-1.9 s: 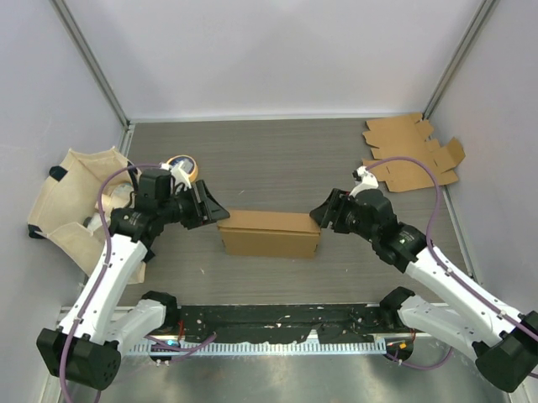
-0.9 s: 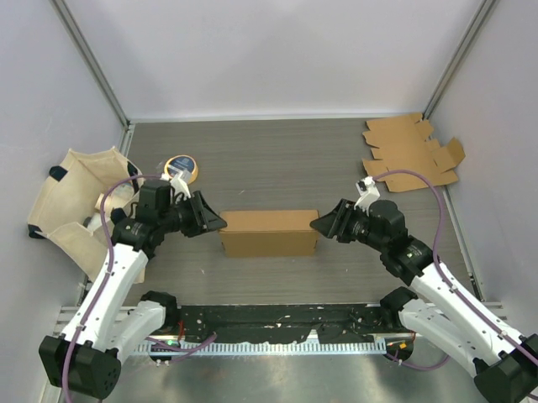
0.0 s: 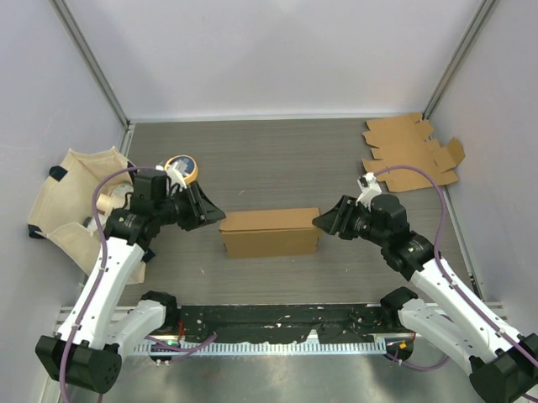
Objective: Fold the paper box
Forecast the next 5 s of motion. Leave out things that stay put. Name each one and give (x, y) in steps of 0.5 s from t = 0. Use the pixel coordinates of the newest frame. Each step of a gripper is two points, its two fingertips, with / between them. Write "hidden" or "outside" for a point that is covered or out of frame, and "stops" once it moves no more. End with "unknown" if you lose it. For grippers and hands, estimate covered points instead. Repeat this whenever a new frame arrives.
robot's left gripper: (216, 219)/(225, 214) (218, 224)/(224, 221) (221, 227)/(223, 226) (213, 233)/(225, 227) (213, 230)/(221, 226) (218, 239)/(227, 233) (223, 242)/(227, 238) (222, 244)/(229, 237) (218, 240)/(225, 232) (223, 239)/(226, 236) (228, 238)/(228, 238)
robot's right gripper: (314, 221)/(323, 222) (313, 219)/(321, 221) (313, 219)/(321, 220) (312, 218)/(321, 220) (316, 217)/(324, 219) (315, 216)/(321, 218) (315, 216)/(321, 218) (315, 214)/(320, 215) (315, 212)/(323, 215) (315, 210)/(320, 213) (316, 208)/(320, 209)

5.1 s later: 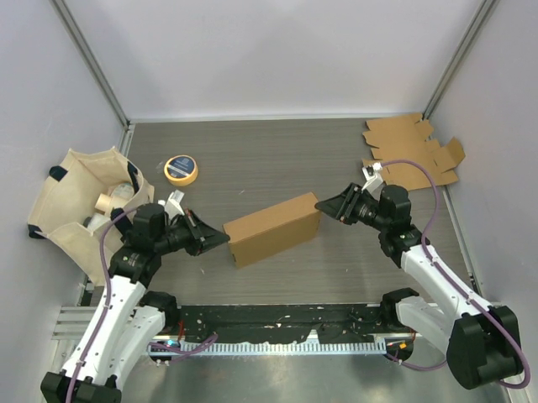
closed brown cardboard box: (273, 229) (273, 228) (273, 227) (272, 227) (276, 228) (283, 228) (295, 223) (289, 235) (283, 240) (270, 202) (258, 168)
robot's left gripper: (229, 238)/(229, 238) (215, 240)/(224, 233) (218, 249)/(230, 237) (218, 228)/(229, 215) (223, 236)/(231, 227) (244, 245)/(246, 243) (252, 228)/(255, 226) (239, 265)/(250, 257) (230, 266)/(250, 254) (234, 236)/(247, 225) (212, 156)/(230, 143)
robot's right gripper: (316, 207)/(320, 208) (316, 204)/(320, 205) (318, 203)/(322, 204) (317, 204)/(320, 205) (316, 203)/(320, 204) (327, 206)/(331, 208) (339, 204)/(344, 209) (331, 240)/(341, 252) (325, 244)/(342, 254) (305, 224)/(317, 228) (273, 152)/(290, 157)

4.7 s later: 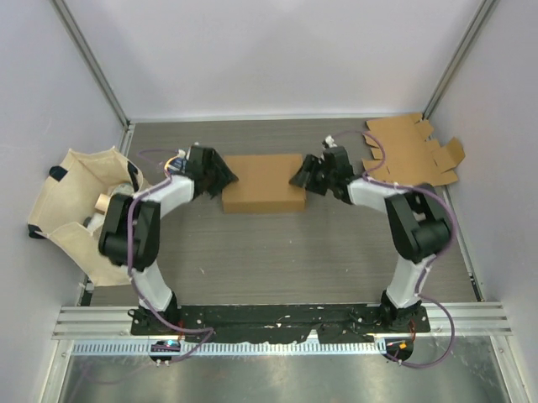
closed brown cardboard box: (264, 183) (254, 157) (250, 148) stops
die-cut cardboard box blank: (409, 154) (409, 154) (412, 157) (415, 160) (367, 159) (310, 170) (291, 195) (281, 206) (282, 224) (281, 238) (283, 223)
robot's left gripper: (226, 190)/(238, 179) (203, 135)/(225, 123) (236, 147)/(260, 138) (242, 201)/(263, 204) (248, 199)/(271, 211) (251, 162)/(272, 190) (265, 178)/(280, 203) (270, 197)/(270, 197) (262, 216)/(262, 216) (262, 223)/(262, 223) (221, 199)/(240, 211)
robot's right gripper: (289, 183)/(303, 188) (305, 155)/(330, 155) (356, 173)/(380, 164) (375, 171)/(376, 170) (358, 127)/(358, 128) (316, 163)/(316, 164) (315, 160)/(315, 161) (325, 134)/(348, 140) (278, 196)/(287, 168) (268, 196)/(272, 180) (294, 172)/(294, 172)

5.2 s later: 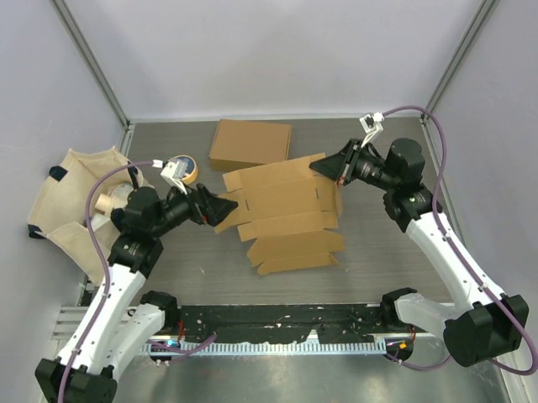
die-cut cardboard box blank: (285, 212) (288, 214) (281, 221) (282, 238) (283, 237) (285, 235) (286, 238) (285, 239) (284, 245) (282, 252) (283, 255)
robot's left gripper: (217, 196)/(237, 202) (238, 183)/(239, 183) (244, 187)/(244, 187) (250, 193)/(250, 193) (228, 185)/(240, 190) (241, 215)/(254, 220) (240, 216)/(260, 221) (257, 219)/(265, 222) (265, 222)/(269, 222) (256, 221)/(267, 222) (254, 197)/(272, 204)
robot's right gripper: (311, 165)/(311, 165) (319, 168)/(320, 168) (293, 172)/(305, 148) (274, 199)/(277, 183) (287, 199)/(288, 199) (289, 199)/(289, 199) (291, 200)/(291, 199) (291, 198)/(291, 197) (292, 206)/(292, 205) (294, 215)/(295, 214) (290, 212)/(290, 211)

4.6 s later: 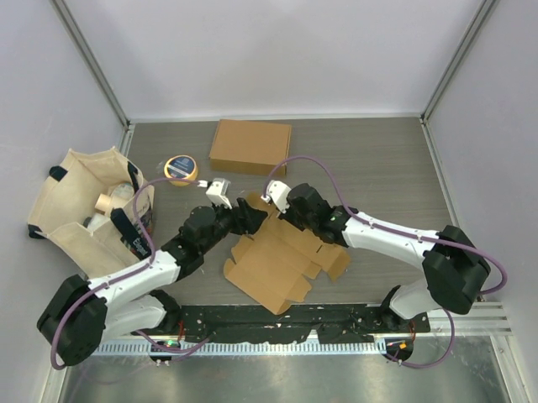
die-cut cardboard box blank: (282, 254) (284, 255) (285, 255) (279, 248) (278, 248) (282, 251) (283, 252) (286, 251) (300, 233) stops
robot's left gripper: (249, 209)/(266, 212) (258, 199)/(272, 208) (267, 206)/(270, 208) (281, 211)/(281, 211) (271, 212)/(283, 220) (252, 196)/(270, 204) (263, 193)/(270, 198) (272, 199)/(272, 199) (268, 194)/(268, 194) stops
robot's right gripper: (292, 212)/(293, 211) (291, 213)/(292, 213) (292, 214)/(293, 214) (287, 206)/(288, 205) (287, 205)/(288, 204) (288, 208)/(288, 208) (287, 209)/(288, 209) (287, 209)/(299, 195) (299, 175)/(316, 192) (301, 176)/(304, 196) (302, 176)/(304, 192)

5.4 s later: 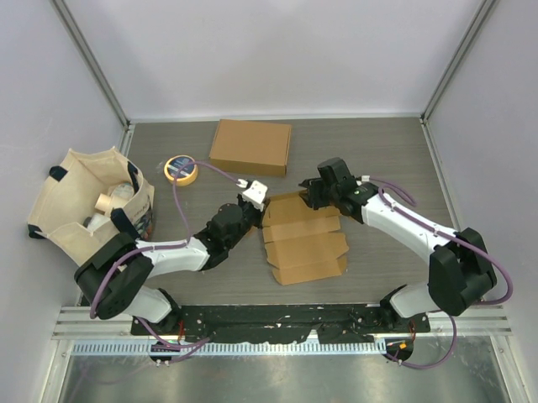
die-cut cardboard box blank: (303, 235) (302, 234) (307, 227) (302, 210) (300, 211) (300, 208) (304, 207) (308, 207) (309, 210) (309, 213) (306, 217)
robot's left gripper: (269, 199)/(269, 199) (258, 195)/(275, 203) (225, 207)/(240, 206) (220, 217)/(236, 216) (219, 218)/(238, 216) (236, 211)/(249, 211) (250, 206)/(266, 208) (267, 201)/(277, 204) (272, 202)/(281, 204) (268, 204)/(279, 209) (264, 210)/(276, 215)
robot's right gripper: (301, 186)/(302, 195) (302, 198)/(302, 199) (307, 198)/(307, 198) (302, 189)/(302, 189) (300, 191)/(301, 191) (296, 185)/(296, 186) (298, 184)/(298, 185) (300, 183)/(300, 183) (300, 184)/(300, 184) (300, 186)/(300, 187) (300, 194)/(300, 194)

